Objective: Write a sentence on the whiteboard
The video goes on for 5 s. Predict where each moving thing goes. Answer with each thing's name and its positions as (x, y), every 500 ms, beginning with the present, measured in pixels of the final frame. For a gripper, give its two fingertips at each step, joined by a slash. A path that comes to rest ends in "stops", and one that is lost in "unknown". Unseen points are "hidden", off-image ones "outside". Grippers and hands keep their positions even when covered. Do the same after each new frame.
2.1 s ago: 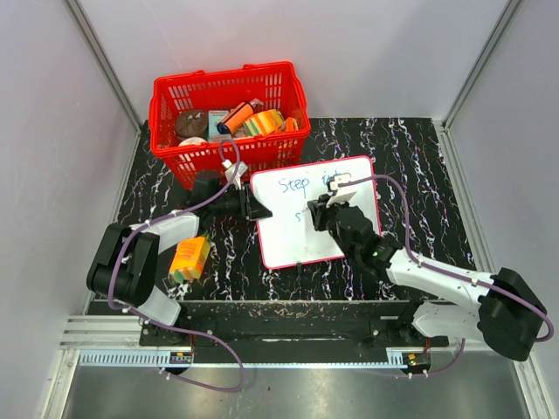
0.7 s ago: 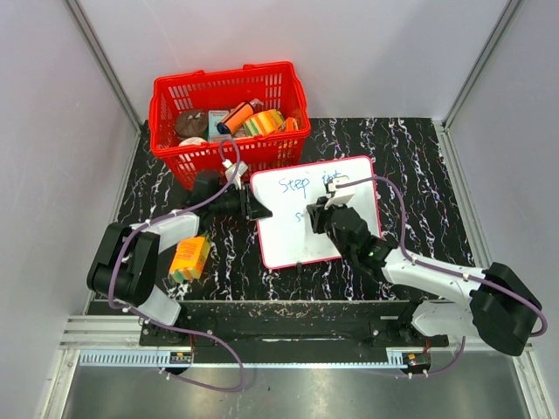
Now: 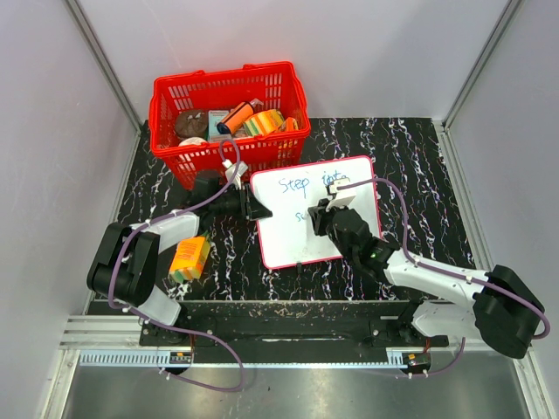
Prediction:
whiteboard marker: (319, 215) (320, 215) (321, 210) (321, 210) (324, 215) (329, 211) stops
robot's right gripper: (312, 208)/(314, 208) (313, 209)/(315, 208) (315, 203)/(318, 202) (316, 203)/(318, 203) (317, 208)/(320, 207) (322, 205)/(325, 205) (326, 200)/(329, 199) (325, 200)/(327, 200) stops

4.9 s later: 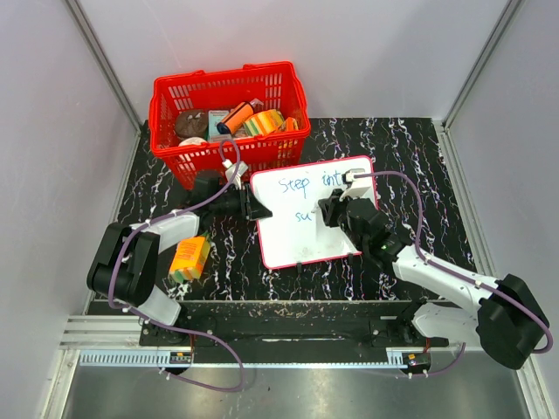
whiteboard marker: (328, 206) (329, 210) (332, 210) (335, 205) (334, 206) (333, 206) (333, 209) (335, 212) (338, 211) (338, 208) (337, 206)
robot's right gripper: (322, 201)/(324, 200) (322, 205)/(324, 204) (326, 206)/(328, 206) (330, 199)/(333, 199) (329, 200)/(332, 200) (328, 199)/(330, 199) (326, 203)/(329, 203) (329, 207)/(332, 206) (335, 202)/(338, 202) stops

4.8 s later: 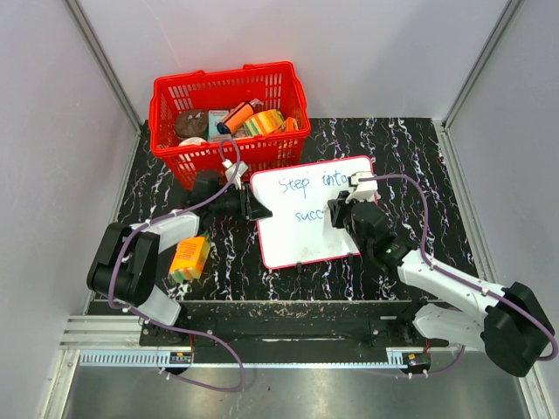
robot's right gripper: (331, 201)/(334, 200) (335, 199)/(338, 199) (336, 196)/(339, 196) (332, 198)/(335, 198) (335, 205)/(338, 204) (338, 205)/(341, 205) (344, 199)/(347, 199) (344, 197)/(346, 197) (342, 195)/(344, 195) (341, 199)/(344, 199) (342, 203)/(345, 203)

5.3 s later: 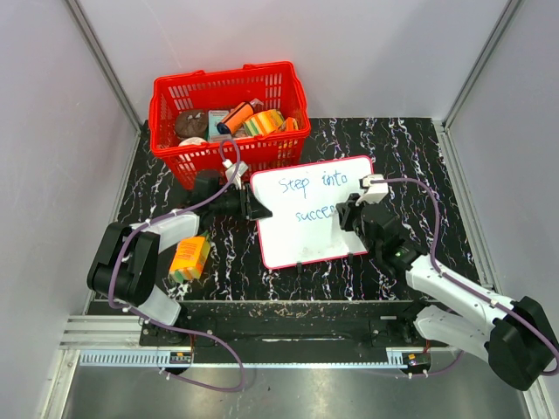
robot's right gripper: (340, 204)/(342, 204) (348, 199)/(351, 199) (349, 198)/(351, 198) (350, 197)/(352, 197) (347, 196)/(350, 196) (346, 198)/(349, 198) (349, 202)/(351, 202) (350, 202)/(353, 202) (349, 197)/(351, 197) stops

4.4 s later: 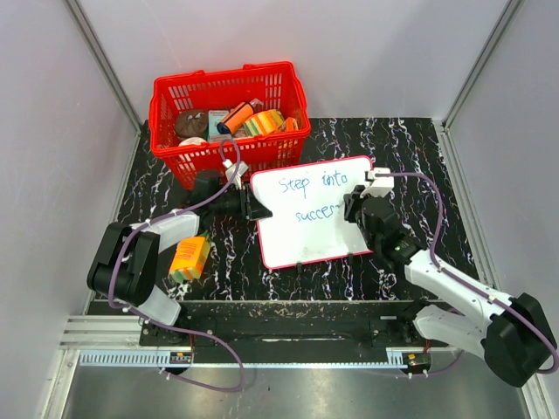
whiteboard marker: (351, 202) (351, 204) (351, 206) (351, 208) (349, 209) (357, 201) (378, 192) (403, 189) (402, 203) (401, 209) (400, 215)
robot's right gripper: (348, 195)/(350, 195) (346, 194)/(348, 194) (348, 202)/(351, 202) (348, 204)/(350, 204) (343, 205)/(346, 205) (352, 195)/(355, 195) (375, 186)/(377, 186) (406, 181)/(408, 183) (404, 200)/(405, 202) (391, 204)/(401, 221) (387, 200)/(399, 221)

